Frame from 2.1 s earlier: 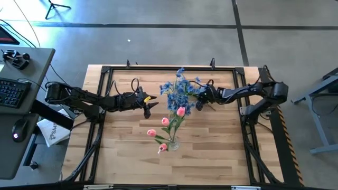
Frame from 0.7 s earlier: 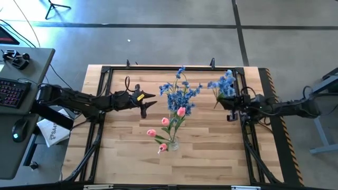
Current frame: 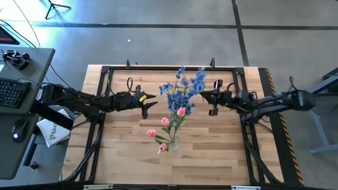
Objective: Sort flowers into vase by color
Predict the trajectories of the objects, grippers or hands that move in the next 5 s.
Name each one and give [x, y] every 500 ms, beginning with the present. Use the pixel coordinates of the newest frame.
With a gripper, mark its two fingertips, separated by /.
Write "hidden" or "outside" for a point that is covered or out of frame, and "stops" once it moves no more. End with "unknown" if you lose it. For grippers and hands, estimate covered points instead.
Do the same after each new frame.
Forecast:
blue flower sprig: [199, 85] [178, 84] [203, 90] [215, 94] [192, 96] [187, 96] [177, 94] [189, 91] [183, 93] [212, 71] [218, 74]
robot's left gripper: [156, 97]/[158, 102] [156, 97]/[158, 102] [157, 96]/[158, 101] [163, 83]/[164, 90] [176, 84]/[176, 92] [178, 85]/[178, 89] [177, 83]/[177, 83] [175, 75]/[175, 75] [175, 76]/[175, 76] [164, 70]/[166, 74] [146, 72]/[148, 76]
robot's right gripper: [200, 93]/[200, 93] [181, 92]/[181, 92] [195, 84]/[195, 84] [205, 94]/[205, 94] [183, 93]/[183, 93] [179, 92]/[179, 92] [177, 89]/[177, 87] [174, 87]/[176, 77] [175, 84]/[176, 82] [196, 66]/[196, 66] [209, 79]/[209, 79]

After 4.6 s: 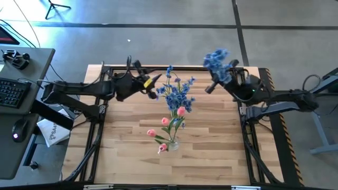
blue flower sprig: [218, 67] [218, 76] [218, 85] [205, 89] [193, 92] [182, 95] [175, 96] [176, 96] [178, 96] stops
robot's left gripper: [160, 68]/[162, 73] [147, 77]/[149, 81] [153, 97]/[155, 101] [160, 102]/[161, 106] [168, 102]/[169, 105] [174, 102]/[174, 106] [174, 102]/[174, 106] [174, 103]/[174, 107] [173, 105]/[174, 109] [171, 104]/[172, 108] [163, 97]/[165, 101]
robot's right gripper: [204, 64]/[204, 64] [208, 84]/[208, 84] [202, 93]/[202, 93] [189, 96]/[189, 96] [185, 98]/[185, 98] [176, 104]/[176, 104] [177, 105]/[177, 105] [177, 108]/[178, 102] [182, 109]/[182, 100] [188, 117]/[188, 107] [190, 117]/[189, 108]

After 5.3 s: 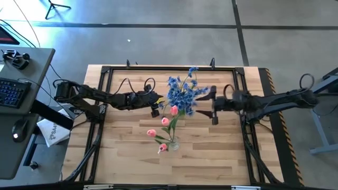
blue flower sprig: [180, 96] [180, 96] [180, 96] [184, 92] [197, 81] [209, 74] stops
green vase with blue flowers: [183, 97] [183, 97] [183, 97] [187, 92] [200, 80] [210, 75] stops
robot's left gripper: [163, 97]/[164, 101] [161, 96]/[162, 99] [149, 91]/[151, 95] [143, 93]/[145, 96] [143, 94]/[145, 97] [143, 94]/[145, 98] [140, 98]/[142, 101] [144, 112]/[145, 115] [148, 133]/[148, 135] [160, 140]/[160, 145] [171, 137]/[170, 148]
robot's right gripper: [195, 111]/[194, 101] [201, 115]/[202, 106] [183, 111]/[185, 103] [179, 105]/[180, 102] [199, 87]/[201, 85] [204, 88]/[208, 85] [206, 87]/[211, 83] [208, 93]/[213, 90] [198, 111]/[201, 108] [193, 128]/[195, 124] [188, 132]/[190, 128]

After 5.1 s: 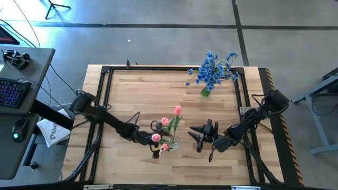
clear vase with pink tulips: [170, 134] [171, 135] [165, 128] [136, 92] [126, 73] [123, 71] stops
robot's left gripper: [173, 137]/[172, 148] [176, 136]/[176, 146] [172, 133]/[173, 138] [145, 97]/[148, 101] [133, 80]/[136, 83] [130, 77]/[134, 79] [129, 79]/[135, 83] [126, 81]/[134, 87] [119, 84]/[127, 89] [124, 89]/[132, 94] [129, 96]/[136, 102]
robot's right gripper: [188, 132]/[190, 128] [188, 132]/[190, 128] [188, 133]/[190, 128] [188, 132]/[190, 128] [188, 131]/[190, 127] [188, 131]/[190, 127] [188, 131]/[190, 127] [188, 131]/[190, 127] [189, 132]/[191, 128] [196, 131]/[198, 127] [199, 150]/[199, 145]

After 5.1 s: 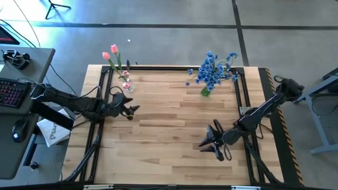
robot's left gripper: [132, 98]/[139, 105] [143, 107]/[146, 117] [143, 97]/[146, 107] [135, 99]/[135, 110] [132, 101]/[131, 112] [133, 102]/[132, 113] [133, 102]/[133, 113] [134, 102]/[134, 112] [134, 111]/[134, 111] stops
robot's right gripper: [200, 151]/[199, 146] [207, 130]/[207, 130] [216, 127]/[216, 127] [216, 125]/[216, 125] [218, 125]/[218, 125] [214, 118]/[214, 118] [213, 107]/[213, 107] stops

